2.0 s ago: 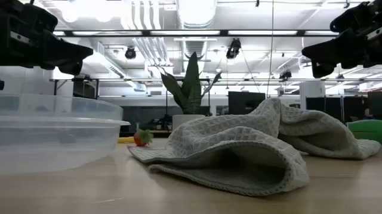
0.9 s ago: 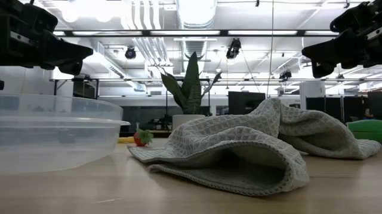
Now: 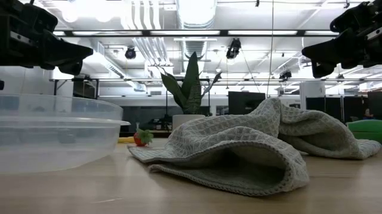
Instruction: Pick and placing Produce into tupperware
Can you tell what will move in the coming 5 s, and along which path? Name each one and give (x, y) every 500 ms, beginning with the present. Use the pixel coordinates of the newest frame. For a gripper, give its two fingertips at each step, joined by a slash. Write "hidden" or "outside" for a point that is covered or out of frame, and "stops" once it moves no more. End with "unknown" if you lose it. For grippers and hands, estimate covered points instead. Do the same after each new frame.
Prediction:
robot's left gripper: (89, 57)/(89, 57) (89, 57)/(89, 57) (89, 57)/(89, 57) (89, 57)/(89, 57) (91, 44)/(91, 44) (95, 45)/(95, 45) stops
robot's right gripper: (302, 53)/(302, 53) (302, 53)/(302, 53) (302, 53)/(302, 53) (302, 48)/(302, 48) (305, 16)/(296, 26) (335, 21)/(326, 33) (361, 66)/(352, 72) (364, 93)/(357, 96) (373, 73)/(356, 79) (373, 79)/(355, 80) outside/(361, 93)

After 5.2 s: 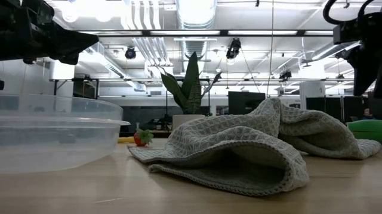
large green toy vegetable: (369, 131) (369, 131) (369, 131) (369, 131) (369, 131) (366, 130) (340, 117) (295, 86) (246, 48) (185, 22) (137, 19)
robot's left gripper: (97, 44)/(97, 44) (97, 44)/(97, 44) (97, 45)/(97, 45) (97, 44)/(97, 44) (97, 44)/(97, 44) (97, 44)/(97, 44) (97, 44)/(97, 44) (97, 44)/(97, 44) (97, 44)/(97, 44) (93, 30)/(93, 30) (94, 36)/(89, 33)
robot's right gripper: (379, 97)/(359, 94) (377, 113)/(357, 106) (377, 124)/(359, 117) outside/(381, 137) outside/(380, 140) outside/(376, 142) (340, 130)/(337, 127) (290, 93)/(289, 94) (238, 45)/(238, 51) (165, 34)/(169, 42) (121, 19)/(129, 26)

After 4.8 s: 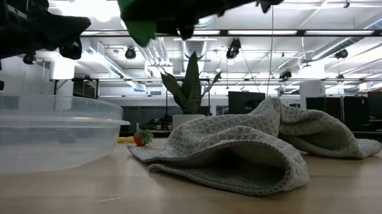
large green toy vegetable: (137, 18) (138, 21) (139, 23) (140, 26) (141, 28) (141, 29) (141, 28) (139, 22) (123, 15) (92, 28) (57, 58)
robot's left gripper: (90, 28)/(89, 28) (103, 31)/(87, 19) (126, 30)/(110, 18) (144, 25)/(131, 13) (149, 23)/(137, 11) (151, 24)/(142, 13) (150, 21)/(143, 13) (149, 19)/(142, 11) outside outside (87, 43)/(70, 26)
robot's right gripper: (121, 17)/(129, 26) (126, 29)/(132, 36) (126, 29)/(132, 36) (129, 37)/(135, 43) (128, 33)/(134, 40) (128, 34)/(134, 41) (126, 29)/(132, 38) (128, 32)/(137, 44) (161, 52)/(164, 62) (171, 51)/(171, 61) (170, 49)/(170, 59)

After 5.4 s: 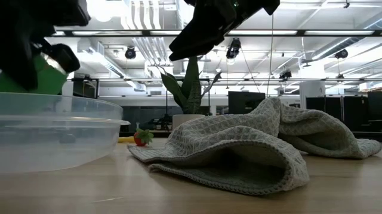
large green toy vegetable: (29, 81) (20, 109) (30, 129) (34, 132) stops
robot's left gripper: (55, 93)/(36, 81) (43, 120)/(21, 114) (57, 115)/(33, 107) (85, 52)/(73, 40) (91, 56)/(89, 51) (83, 87)/(79, 81) (70, 117)/(66, 119) (69, 139)/(62, 144) (74, 140)/(68, 145) (69, 146)/(65, 148) (71, 144)/(68, 145)
robot's right gripper: (170, 51)/(170, 59) (170, 51)/(170, 60) (171, 52)/(171, 60) (173, 53)/(172, 62) (174, 56)/(173, 63) (176, 68)/(178, 69) (187, 70)/(189, 70) (190, 76)/(192, 75) (192, 79)/(193, 78) stops

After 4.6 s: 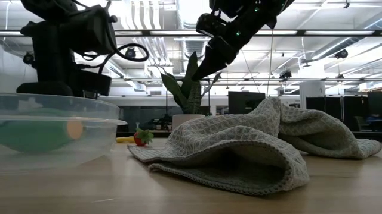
small dark toy produce: hidden hidden (83, 106) (84, 108) (78, 131) (75, 141) stops
robot's left gripper: (69, 146)/(66, 148) (73, 140)/(70, 141) (96, 98)/(94, 96) (87, 102)/(82, 99) (76, 118)/(69, 116) (99, 97)/(88, 92) (119, 12)/(119, 11) outside outside outside outside
robot's right gripper: (193, 81)/(194, 79) (193, 81)/(194, 79) (192, 70)/(194, 69) (194, 64)/(196, 64) (194, 65)/(196, 65) (197, 64)/(198, 65) (245, 12)/(242, 23) (283, 27)/(273, 46) outside/(294, 1) outside outside

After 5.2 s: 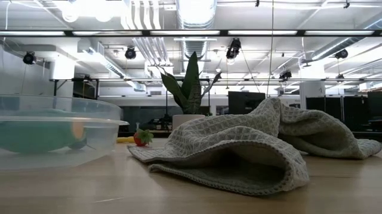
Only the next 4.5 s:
green lime: hidden hidden hidden hidden hidden hidden (365, 61) (287, 41) (171, 19) (114, 38)
robot's left gripper: outside outside outside stops
robot's right gripper: outside outside outside outside outside outside outside (237, 32)/(257, 44) (143, 13)/(164, 27) (82, 36)/(109, 53)

